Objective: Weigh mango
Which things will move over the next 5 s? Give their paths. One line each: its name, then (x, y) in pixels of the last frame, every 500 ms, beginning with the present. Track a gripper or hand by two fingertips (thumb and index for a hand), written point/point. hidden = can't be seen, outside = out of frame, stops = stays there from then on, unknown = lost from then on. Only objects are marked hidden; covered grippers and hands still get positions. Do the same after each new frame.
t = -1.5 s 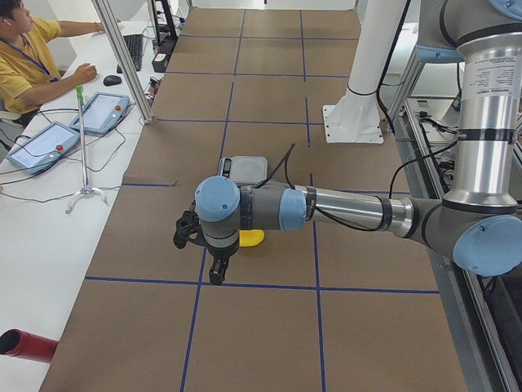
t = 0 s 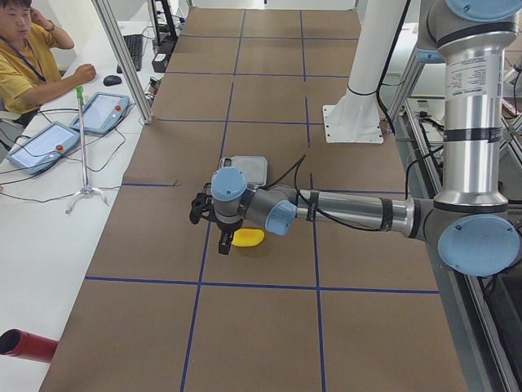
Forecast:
yellow mango: (248, 238) (248, 238) (248, 228) (247, 218) (247, 208) (248, 178) (249, 160) (249, 163) stops
black robot gripper: (223, 253)/(228, 242) (234, 247)/(237, 236) (238, 238)/(241, 226) (242, 228)/(244, 216) (246, 218)/(247, 206) (249, 187)/(248, 177) (251, 167)/(248, 158) (250, 170)/(248, 161) (245, 171)/(243, 162) (233, 202)/(234, 192) (219, 250)/(221, 238)
human hand on the left: (30, 18)/(27, 11) (29, 16)/(25, 9) (28, 17)/(24, 9) (27, 17)/(24, 10) (26, 18)/(23, 11) (36, 31)/(32, 23) (44, 53)/(40, 49) (47, 82)/(42, 85) (47, 79)/(42, 84) stops

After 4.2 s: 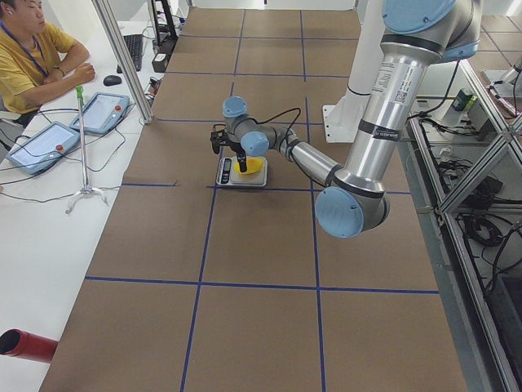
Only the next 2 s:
black robot gripper: (243, 171)/(241, 163) (228, 219)/(229, 208) (213, 266)/(217, 254) (206, 301)/(211, 288) (214, 306)/(218, 293)

